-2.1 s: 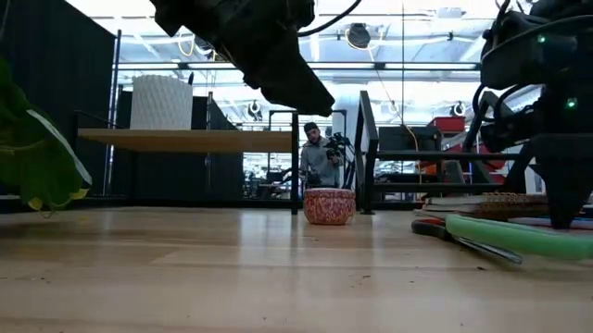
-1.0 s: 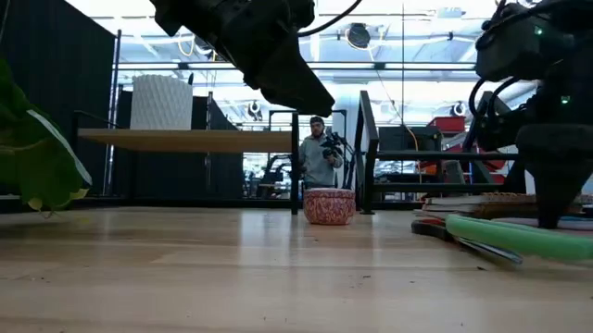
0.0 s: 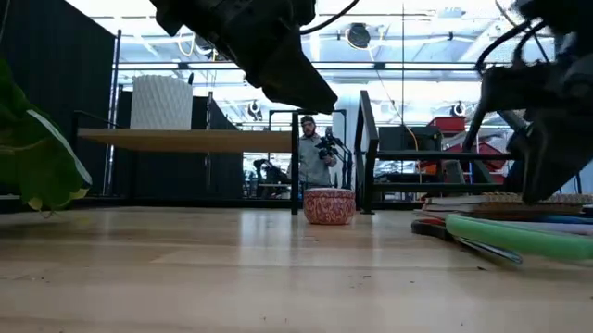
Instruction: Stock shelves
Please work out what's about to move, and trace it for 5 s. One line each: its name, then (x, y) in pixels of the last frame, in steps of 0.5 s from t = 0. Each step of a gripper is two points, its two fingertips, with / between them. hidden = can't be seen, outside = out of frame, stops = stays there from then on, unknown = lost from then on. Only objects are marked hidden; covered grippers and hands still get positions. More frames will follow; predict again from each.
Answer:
left gripper: (330, 113)/(336, 99) (330, 113)/(337, 99) (331, 113)/(337, 99) (331, 113)/(337, 100) (334, 108)/(342, 95) (349, 83)/(358, 68) (384, 105)/(396, 91) (435, 141)/(444, 131) (465, 158)/(473, 149) (475, 146)/(484, 137) (484, 142)/(492, 134)
right gripper: (524, 203)/(533, 203) (531, 216)/(540, 219) (531, 225)/(541, 228) (523, 223)/(533, 228) (520, 214)/(533, 222) (533, 185)/(560, 209) (542, 179)/(580, 212) (545, 183)/(568, 210) (523, 191)/(535, 205) (493, 197)/(503, 203) (493, 209)/(506, 213)

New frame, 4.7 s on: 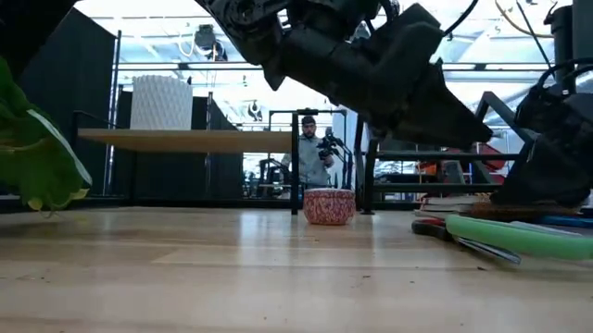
pale pink pen: (543, 229) (543, 229) (521, 222) (525, 222) (525, 222) (512, 220) (484, 214) (468, 209) (450, 165) (439, 140) (439, 135)
black and red scissors: (466, 240) (466, 240) (466, 240) (466, 240) (466, 240) (479, 240) (493, 240) (490, 239) stops
left gripper: (484, 142)/(491, 133) (485, 142)/(492, 134) (487, 166)/(496, 157) (480, 148)/(528, 132) (500, 203)/(547, 196) (491, 218)/(538, 213) (482, 219)/(515, 220) (495, 219)/(505, 217) (471, 181)/(479, 177) (462, 157)/(470, 152) (468, 155)/(476, 148)
right gripper: (490, 197)/(499, 203) (496, 216)/(510, 220) (496, 217)/(510, 221) (496, 217)/(510, 221) (496, 217)/(510, 221) (496, 217)/(510, 221) (498, 217)/(512, 221) (502, 210)/(516, 215) (497, 138)/(501, 169) (484, 135)/(488, 164) (473, 176)/(488, 181)

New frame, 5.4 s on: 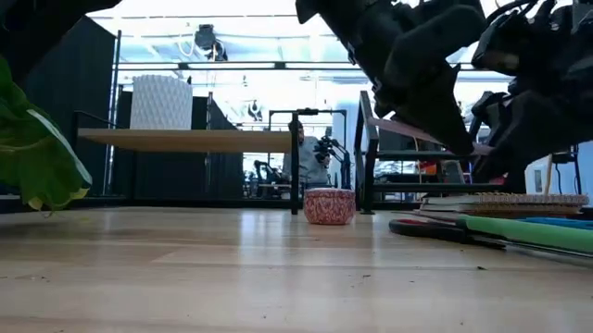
pale pink pen: (435, 136) (431, 137) (429, 137) (423, 138) (396, 114) (349, 64) (340, 34) (339, 8) (336, 7) hidden (179, 58)
left gripper: (465, 155)/(473, 149) (461, 158)/(469, 152) (457, 158)/(466, 152) (438, 150)/(452, 145) (368, 59)/(381, 46) (302, 17)/(311, 12) (301, 5)/(309, 3) (317, 1)/(324, 1) (320, 0)/(326, 0) (249, 7)/(255, 1) (199, 35)/(204, 31)
right gripper: (472, 177)/(481, 180) (461, 171)/(471, 177) (461, 171)/(471, 176) (458, 172)/(467, 177) (419, 144)/(427, 148) (358, 94)/(362, 99) (339, 58)/(342, 64) (331, 24)/(332, 32) (332, 19)/(333, 33) (361, 79)/(364, 90) (360, 119)/(365, 130)

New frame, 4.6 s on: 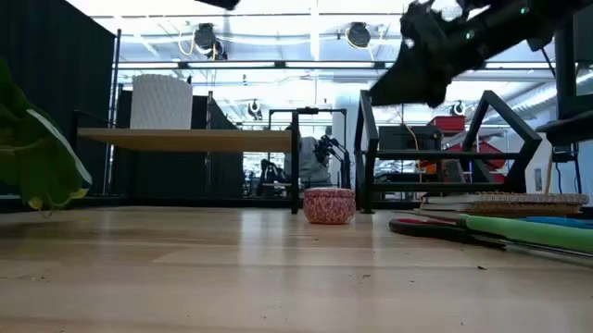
pale pink pen: hidden (179, 58) (182, 74) (183, 89) stops
left gripper: (231, 9)/(237, 2) (191, 42)/(196, 38) (186, 61)/(191, 58) (183, 76)/(194, 73) (182, 47)/(198, 46) (201, 12)/(212, 12) (225, 10)/(233, 6) (244, 18)/(251, 9) (248, 22)/(256, 12) stops
right gripper: (368, 93)/(372, 104) (358, 126)/(364, 137) (354, 132)/(362, 144) (353, 132)/(362, 144) (358, 122)/(364, 135) (440, 133)/(447, 142) (487, 156)/(496, 158) (501, 179)/(515, 173) (530, 190)/(543, 188) (556, 200)/(570, 202) (564, 214)/(586, 214)

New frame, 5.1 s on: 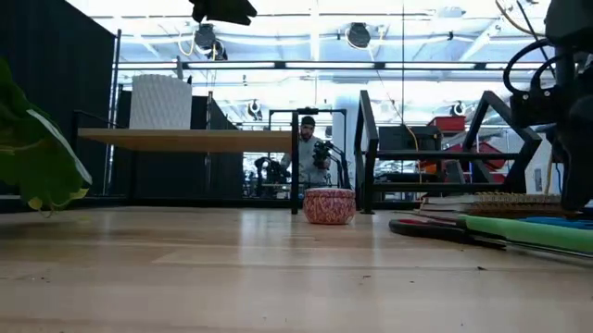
blue pen: (565, 223) (564, 223) (562, 223) (562, 223) (562, 223) (562, 222) (557, 216) (516, 177) (453, 113) (400, 37) (393, 24)
left gripper: (249, 24)/(257, 14) (253, 29)/(260, 18) (274, 52)/(281, 40) (303, 81)/(311, 70) (317, 99)/(326, 88) (319, 103)/(327, 93) (321, 101)/(329, 91) (333, 86)/(341, 73) (351, 60)/(358, 42) (367, 25)/(373, 6) (374, 9)/(376, 0)
right gripper: (565, 216)/(589, 216) (568, 222)/(591, 222) (570, 226)/(589, 226) (571, 227)/(587, 227) (571, 228)/(584, 228) (568, 227)/(581, 228) (559, 225)/(571, 225) (502, 184)/(511, 186) (422, 107)/(429, 112) (379, 26)/(383, 32) (372, 10)/(375, 18)

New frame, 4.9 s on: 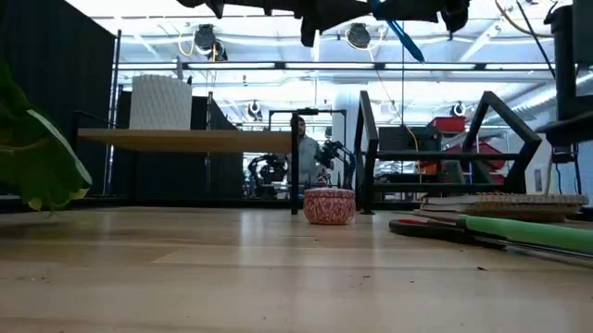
blue pen: (394, 25) (392, 22) (389, 25) (378, 45) (348, 59) (298, 61) (256, 64) (218, 54) (182, 43) (165, 60) (165, 80)
left gripper: (373, 10)/(375, 0) (375, 5)/(378, 0) (375, 3)/(379, 0) (370, 19)/(377, 10) (348, 36)/(356, 27) (301, 39)/(307, 34) (259, 43)/(265, 39) (220, 37)/(226, 34) (185, 23)/(191, 20) (171, 37)/(177, 34) (175, 53)/(181, 48)
right gripper: (372, 11)/(375, 19) (371, 8)/(374, 15) (370, 7)/(374, 16) (387, 3)/(393, 17) (424, 57)/(428, 72) (445, 125)/(449, 135) (456, 160)/(461, 169) (453, 170)/(461, 181) (451, 171)/(460, 183) (448, 175)/(457, 186) (450, 177)/(459, 189)

